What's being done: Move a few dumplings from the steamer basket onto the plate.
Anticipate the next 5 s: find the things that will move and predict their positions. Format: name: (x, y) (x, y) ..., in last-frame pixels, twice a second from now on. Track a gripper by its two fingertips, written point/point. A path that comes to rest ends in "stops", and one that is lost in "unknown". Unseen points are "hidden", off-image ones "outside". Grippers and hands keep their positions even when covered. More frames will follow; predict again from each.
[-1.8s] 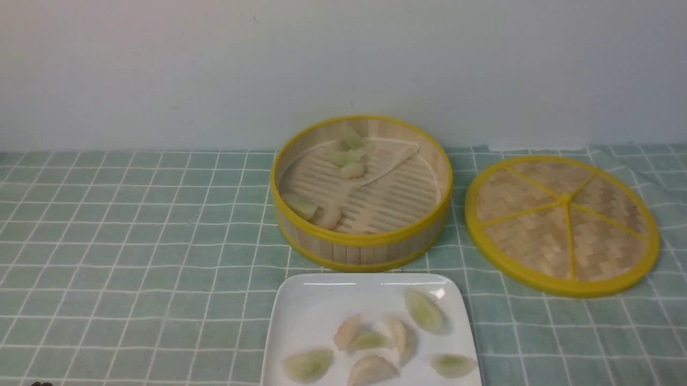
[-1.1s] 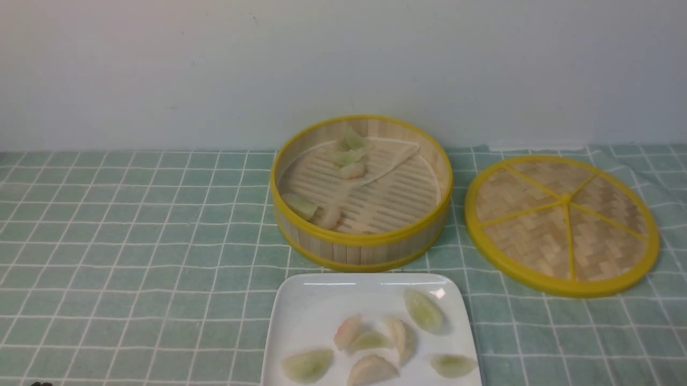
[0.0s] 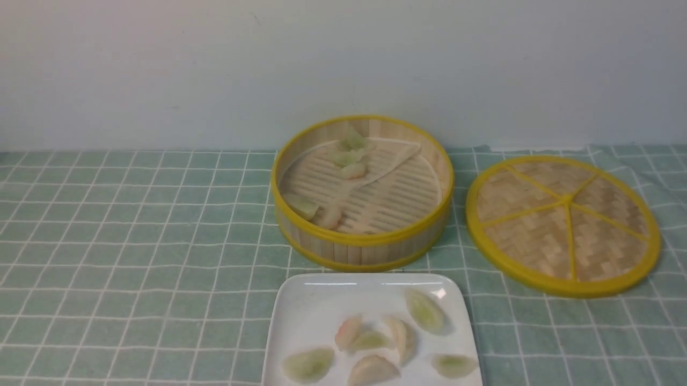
green dumpling: (301, 206) (301, 206) (301, 206) (301, 206) hidden hidden (310, 216) (310, 216) (314, 216) stops
pink dumpling: (328, 217) (328, 217) (328, 217) (328, 217) (329, 217) (332, 219) (335, 221) (335, 221) (336, 222) (345, 222) (347, 222)
robot's left gripper: outside (165, 225)/(165, 225) (294, 160)/(294, 160) (299, 181)/(325, 197) (298, 197)/(320, 217) (321, 187)/(325, 191) (327, 156)/(327, 156) (308, 198)/(330, 219) (311, 205)/(329, 219) (320, 193)/(320, 193) (311, 179)/(322, 186)

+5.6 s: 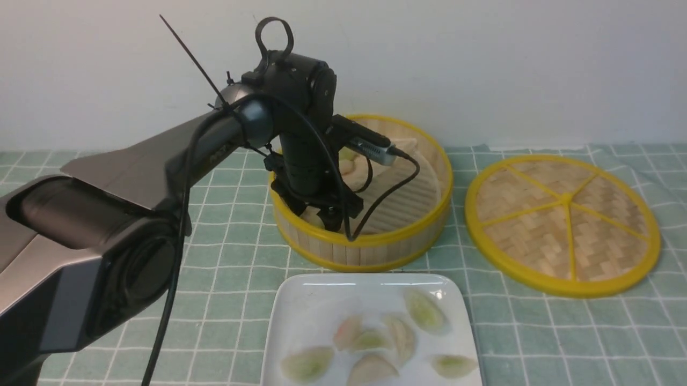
green dumpling: (315, 218) (316, 187) (288, 301) (306, 314) (305, 318) stops
pink dumpling: (347, 222) (347, 222) (347, 222) (347, 222) (347, 222) (347, 222) (348, 210) (351, 135) (370, 242) (383, 304) (385, 300)
robot's left gripper: (304, 213)/(332, 230) (314, 176)/(328, 184) (291, 281)/(306, 289) (293, 299)/(328, 319) (201, 224)/(201, 224) (138, 290)/(138, 290) (119, 305)/(119, 305) (118, 302)/(118, 302) (119, 301)/(119, 301) (120, 300)/(120, 300) (125, 293)/(125, 293)
robot's right gripper: outside outside outside (681, 242)/(681, 242) (510, 153)/(510, 153) (363, 175)/(379, 168) (334, 223)/(361, 210) (344, 129)/(357, 123) (385, 291)/(399, 285) (376, 292)/(400, 278) (591, 66)/(591, 66)

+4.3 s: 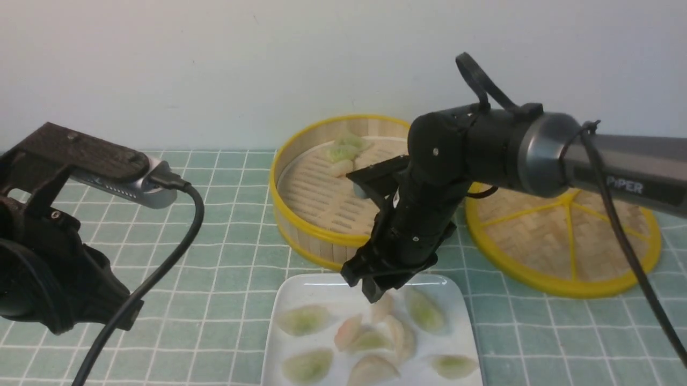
robot's left gripper: (119, 301)/(119, 301) (122, 294)/(122, 294) (150, 287)/(150, 287) (204, 243)/(204, 243) (97, 309)/(97, 309) (24, 337)/(24, 337) (25, 353)/(25, 353) outside stops
robot's right gripper: (371, 294)/(390, 283) (452, 180)/(453, 179) outside outside outside outside outside outside outside outside outside

